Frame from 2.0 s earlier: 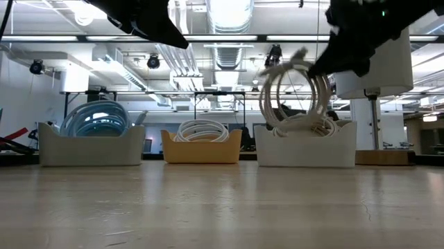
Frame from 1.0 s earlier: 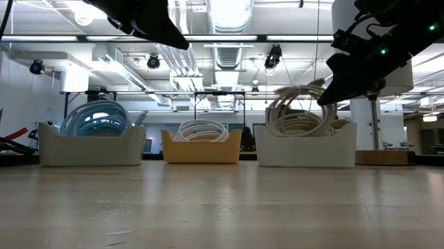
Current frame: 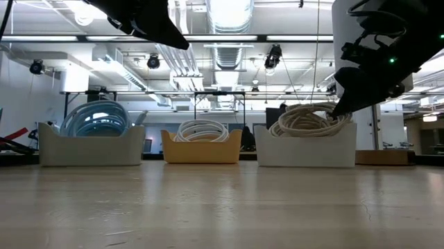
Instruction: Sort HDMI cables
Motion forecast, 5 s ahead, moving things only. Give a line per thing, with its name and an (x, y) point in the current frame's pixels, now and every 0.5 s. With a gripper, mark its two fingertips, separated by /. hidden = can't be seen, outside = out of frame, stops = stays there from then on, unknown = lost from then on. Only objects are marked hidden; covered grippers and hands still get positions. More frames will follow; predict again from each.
robot's left gripper: (179, 43)/(184, 44) (179, 43)/(184, 44) (179, 43)/(184, 44) (178, 43)/(184, 44) (180, 44)/(185, 45) (180, 44)/(185, 45) (151, 10)/(153, 7) (120, 35)/(119, 30) (106, 34)/(104, 29) (100, 41)/(98, 36) (99, 58)/(97, 55)
robot's right gripper: (334, 114)/(341, 113) (327, 105)/(335, 105) (326, 100)/(330, 100) (296, 83)/(297, 83) (287, 119)/(287, 119) (289, 116)/(289, 116) (302, 21)/(302, 21) (337, 17)/(337, 17) (346, 42)/(346, 42) (352, 44)/(352, 44) (352, 46)/(352, 46)

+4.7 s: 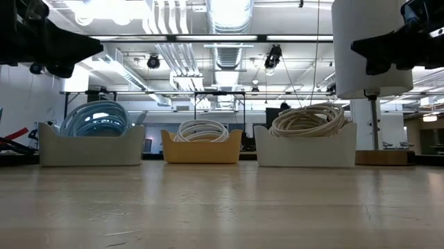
robot's left gripper: (100, 49)/(98, 46) (92, 49)/(87, 46) (89, 33)/(83, 29) (93, 38)/(88, 35) (103, 57)/(100, 55) stops

